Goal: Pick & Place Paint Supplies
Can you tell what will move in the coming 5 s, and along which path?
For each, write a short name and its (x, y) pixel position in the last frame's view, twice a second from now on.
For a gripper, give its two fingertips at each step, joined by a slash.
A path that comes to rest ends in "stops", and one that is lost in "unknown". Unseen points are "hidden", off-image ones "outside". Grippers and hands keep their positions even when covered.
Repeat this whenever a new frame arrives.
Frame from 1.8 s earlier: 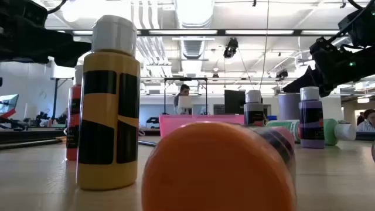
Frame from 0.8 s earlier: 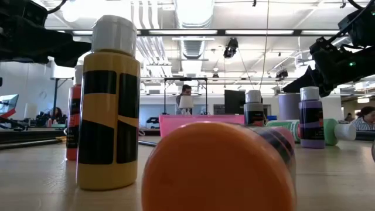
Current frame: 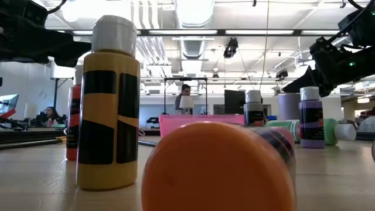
robot's right gripper: (283, 91)/(283, 91) (283, 91)/(283, 91) (278, 75)/(278, 75) (277, 61)/(277, 61) (277, 46)/(277, 46) (280, 28)/(280, 28) (262, 38)/(262, 38) (260, 50)/(261, 53) (283, 56)/(284, 60) (300, 58)/(301, 61) (320, 66)/(320, 68)

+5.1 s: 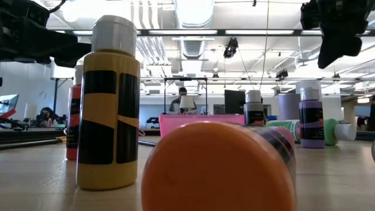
green paint bottle: (308, 131) (308, 131) (308, 131) (308, 131) (308, 131) (308, 131) (307, 131) (305, 127) (292, 97) (265, 62) (243, 50)
robot's right gripper: (321, 66)/(322, 68) (336, 75)/(337, 76) (349, 92)/(352, 94) (339, 105)/(345, 104) (344, 120)/(350, 118) (342, 138)/(349, 137) (341, 144)/(345, 143) (338, 138)/(341, 136) (322, 99)/(326, 98) (288, 62)/(290, 61) (263, 48)/(264, 46)

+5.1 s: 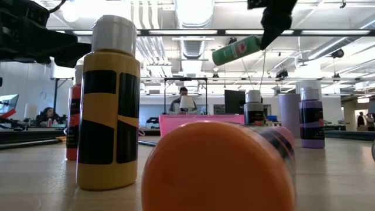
green paint bottle: (240, 49) (227, 72) (223, 83) (225, 92) (227, 100) (227, 107) (224, 109) (225, 110) (227, 110) (225, 110) (221, 111)
robot's right gripper: (261, 50)/(261, 47) (248, 64)/(245, 60) (240, 72)/(236, 69) (242, 88)/(237, 87) (239, 93)/(234, 91) (234, 93)/(229, 91) (235, 100)/(230, 99) (237, 97)/(232, 96) (237, 95)/(232, 93) (238, 91)/(230, 89) (239, 62)/(235, 56)

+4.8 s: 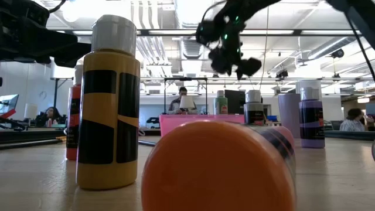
robot's left gripper: (94, 56)/(77, 49) (94, 56)/(77, 49) (94, 56)/(77, 49) (94, 58)/(76, 52) (95, 57)/(77, 50) (95, 56)/(77, 50) (95, 56)/(77, 49) (95, 56)/(77, 49) (95, 56)/(77, 49) (95, 56)/(77, 48) (96, 46)/(79, 35)
robot's right gripper: (239, 77)/(231, 73) (235, 38)/(237, 37) (238, 11)/(239, 11) (217, 4)/(219, 5) outside outside outside outside outside (317, 1)/(317, 1) (289, 3)/(289, 3)

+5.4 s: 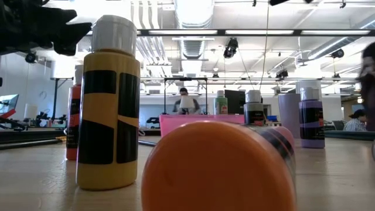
robot's left gripper: (96, 34)/(80, 24) (96, 37)/(79, 24) (95, 22)/(80, 8) (96, 27)/(81, 13) (97, 28)/(83, 14) (98, 29)/(85, 16) (98, 29)/(85, 17) (98, 31)/(86, 19) stops
robot's right gripper: (267, 6)/(267, 6) (227, 25)/(228, 29) (206, 43)/(208, 48) (199, 72)/(201, 74) (202, 81)/(204, 83) (203, 94)/(205, 96) (204, 113)/(205, 114) (204, 130)/(205, 130) (206, 140)/(207, 139) (207, 139)/(207, 139) (205, 126)/(205, 126)

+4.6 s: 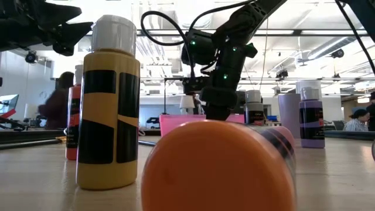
thin dark paintbrush: hidden hidden (248, 69) (275, 61) (282, 71) (287, 84) (292, 97) hidden hidden hidden hidden
robot's right gripper: (207, 139)/(207, 139) (203, 115)/(203, 115) (227, 53)/(227, 53) (265, 40)/(265, 40) (277, 57)/(277, 57) (281, 67)/(281, 67) (286, 83)/(286, 83) (285, 88)/(285, 88) (284, 93)/(285, 93) (276, 82)/(283, 82) (262, 46)/(270, 45)

